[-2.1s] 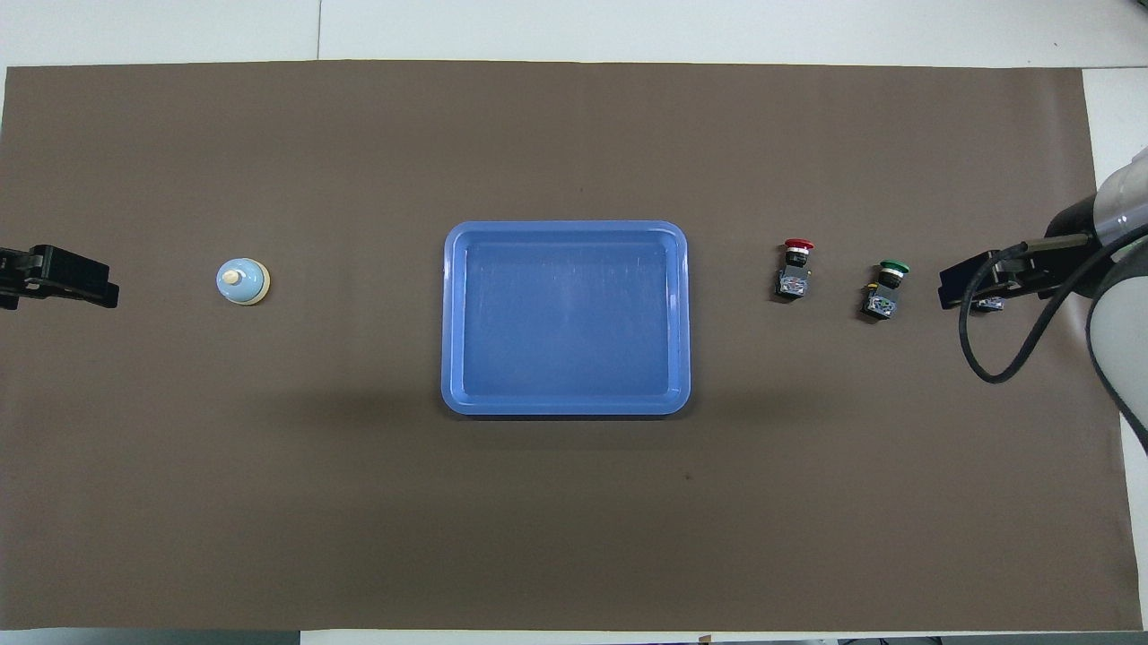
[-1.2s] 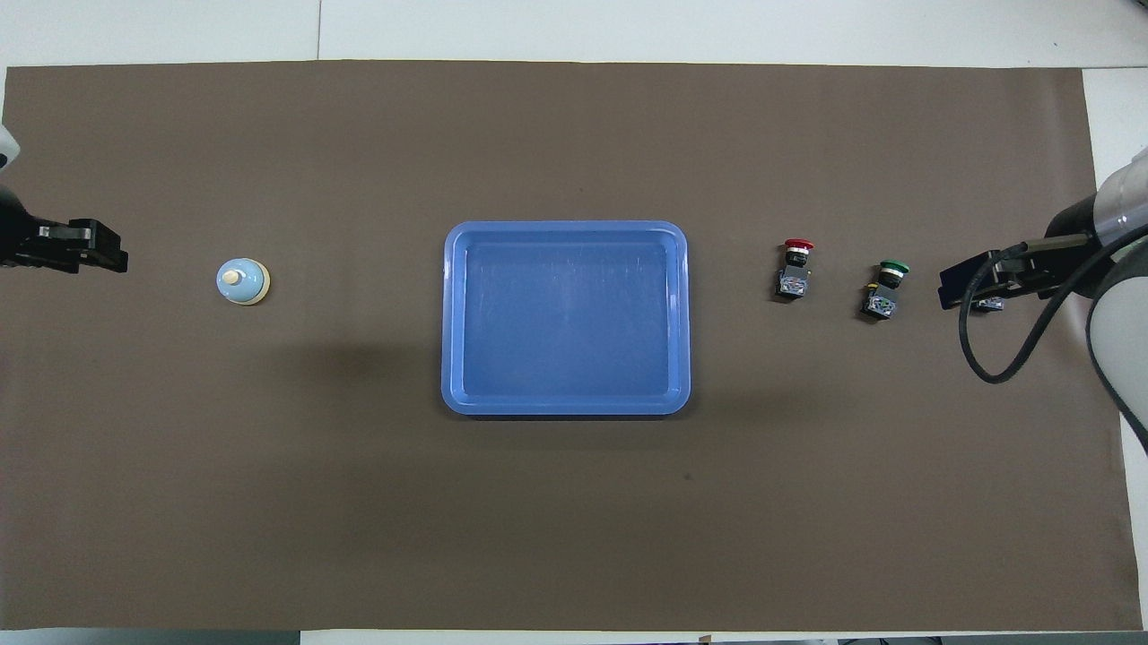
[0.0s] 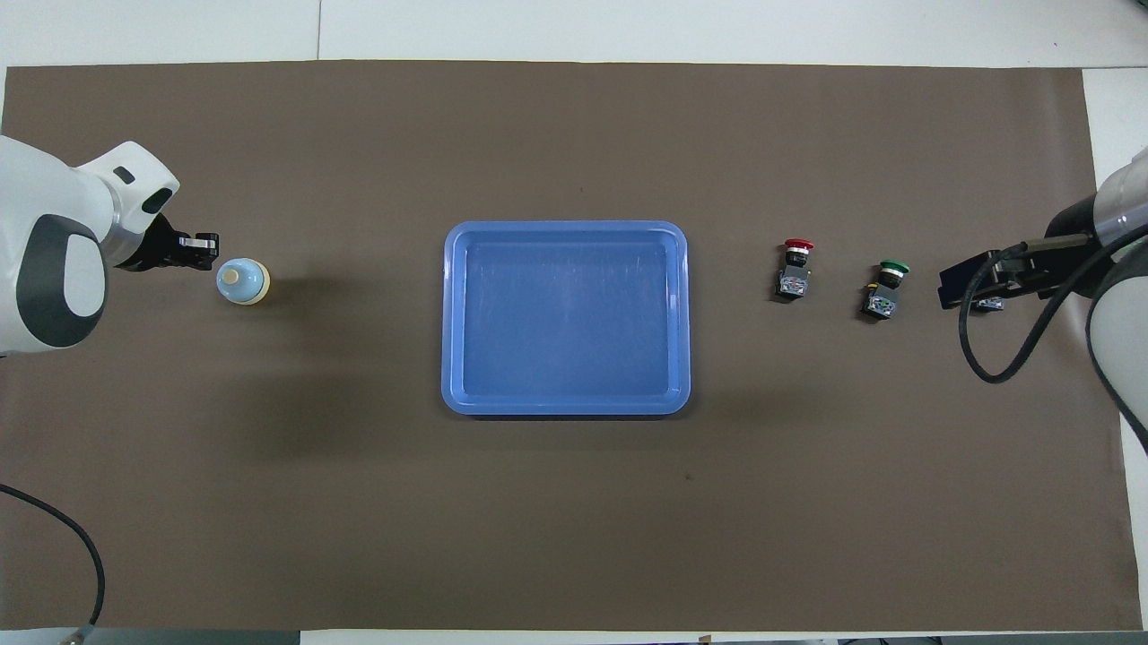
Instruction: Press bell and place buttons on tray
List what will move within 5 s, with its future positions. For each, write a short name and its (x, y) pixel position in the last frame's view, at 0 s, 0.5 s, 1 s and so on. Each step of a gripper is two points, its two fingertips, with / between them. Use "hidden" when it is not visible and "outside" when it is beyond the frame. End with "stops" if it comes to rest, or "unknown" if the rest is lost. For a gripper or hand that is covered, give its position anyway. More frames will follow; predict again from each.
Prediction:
robot's left gripper: (196, 258)/(196, 258) (206, 266)/(205, 266) (214, 270)/(213, 270) (142, 261)/(130, 262) (97, 290)/(10, 297) (94, 292)/outside (104, 303)/(6, 310) (102, 304)/(4, 311) stops
robot's right gripper: (1038, 286)/(948, 296) (1038, 286)/(948, 296) (1038, 286)/(948, 296) (1038, 286)/(948, 296) (1040, 294)/(949, 303) (1046, 304)/(954, 314) (1051, 304)/(958, 314) (1011, 277)/(921, 285) (904, 265)/(827, 263) (842, 264)/(776, 257) (831, 270)/(767, 265)

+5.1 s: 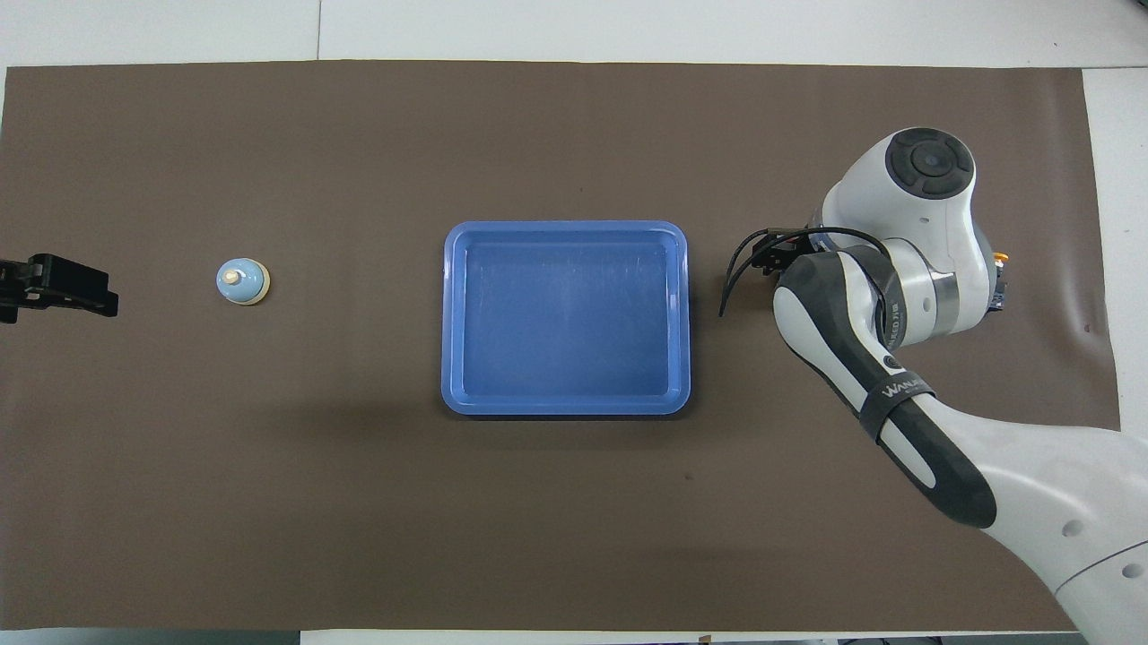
robot's right gripper: (831, 271)/(767, 266) (825, 273)/(766, 269) (804, 275)/(776, 273) (807, 268)/(776, 266) (694, 297)/(661, 295) (635, 326)/(603, 325) (638, 327)/(610, 326) (651, 321)/(615, 318) (684, 304)/(619, 294) (832, 257)/(760, 242) (929, 266)/(858, 251)

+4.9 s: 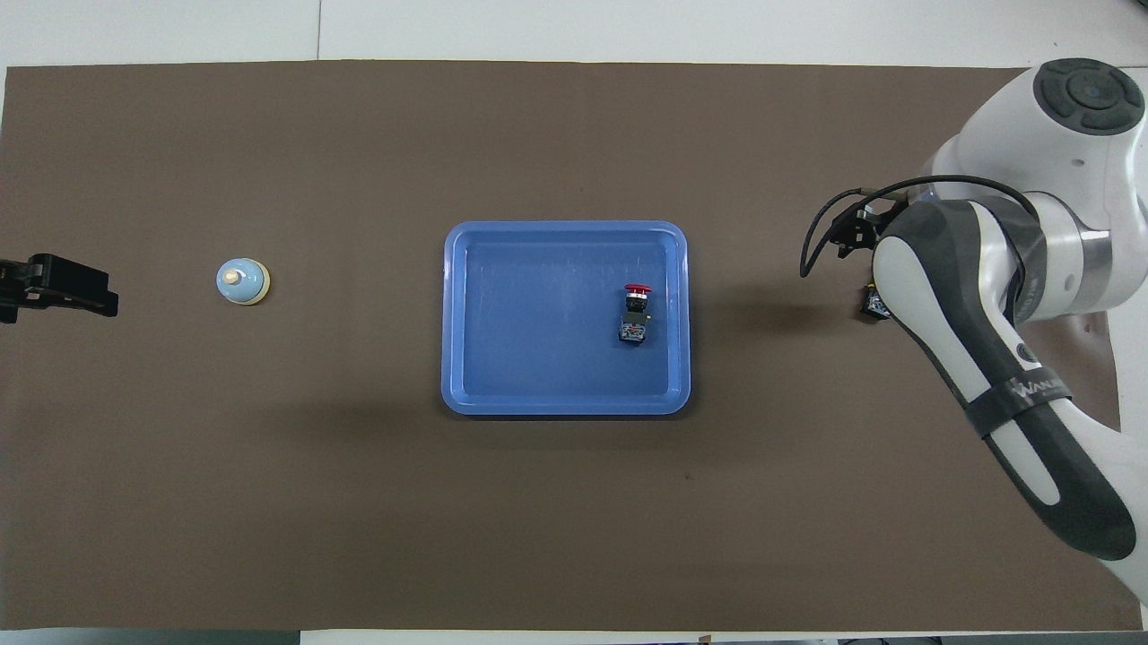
green push button: (884, 290) (884, 290) (884, 290) (884, 290) hidden hidden hidden hidden hidden (574, 326) (574, 326)
robot's right gripper: (924, 265)/(853, 250) (918, 287)/(855, 270) (908, 296)/(848, 280) (885, 298)/(859, 292) (863, 278)/(834, 274) (689, 309)/(657, 305) (580, 329)/(552, 324) (584, 332)/(557, 327) (599, 341)/(544, 328) (653, 311)/(588, 289) (862, 249)/(788, 231)

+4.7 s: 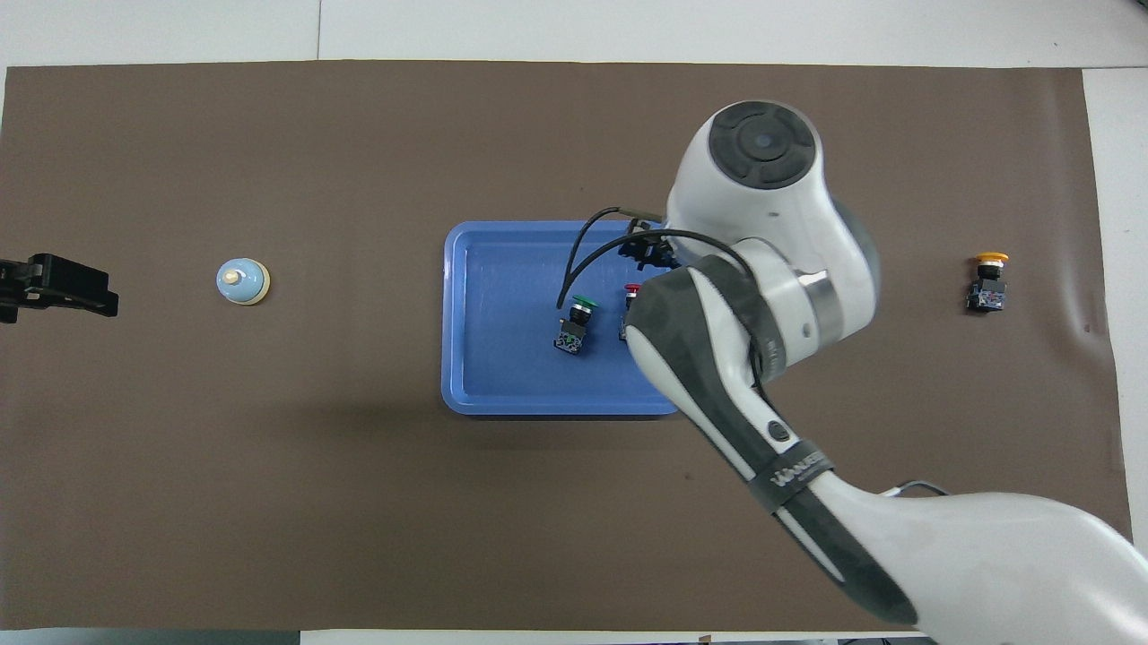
yellow push button: (988, 283) (988, 283) (988, 283) (988, 283) (988, 283) (987, 284) (926, 261) hidden hidden hidden hidden
robot's right gripper: (712, 285)/(644, 262) (934, 241)/(859, 229) (1041, 270)/(971, 261) (1034, 296)/(969, 287) (1023, 303)/(963, 294) (997, 304)/(969, 300) (926, 275)/(896, 273) (731, 295)/(698, 294) (567, 325)/(536, 320) (518, 324)/(490, 319) (519, 322)/(492, 318)

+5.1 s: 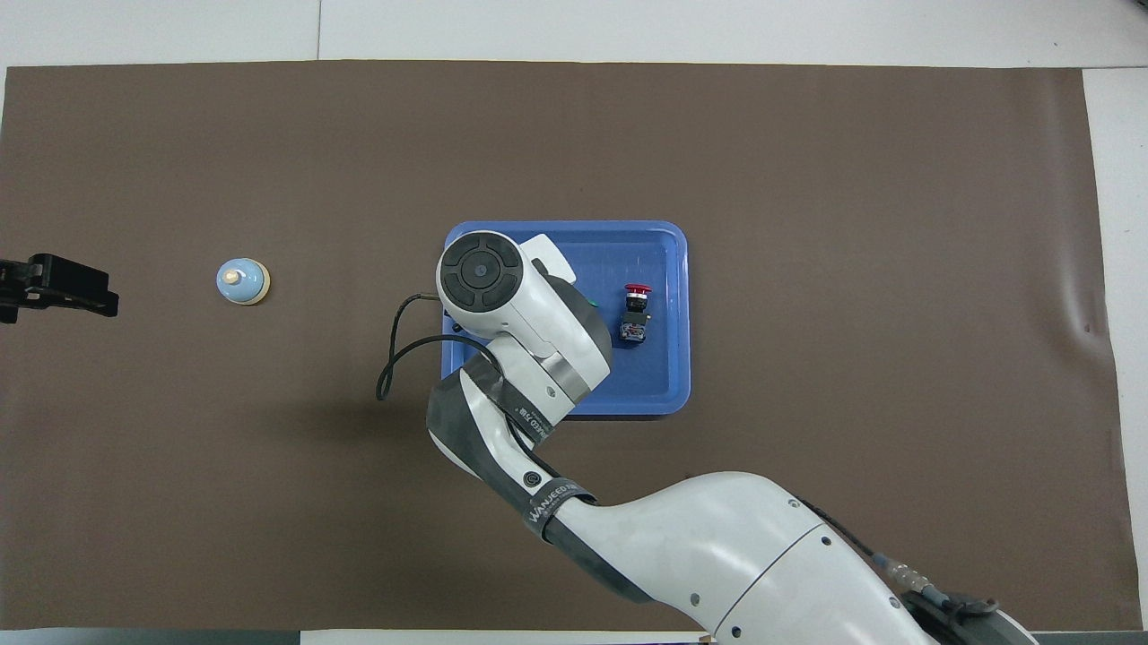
robot's left gripper: (95, 304)/outside (95, 304)/outside (95, 304)/outside (95, 304)/outside (99, 298)/(1, 306) (140, 256)/(105, 259) (186, 232)/(186, 232) (210, 263)/(210, 263) (217, 263)/(216, 263) (179, 261)/(179, 261) (98, 280)/(41, 286)
robot's right gripper: (522, 322)/(491, 317) (595, 284)/(528, 262) (747, 233)/(672, 215) (920, 206)/(837, 204) (1041, 216)/(945, 225) (1067, 268)/(967, 280) (1092, 278)/(992, 286) stops

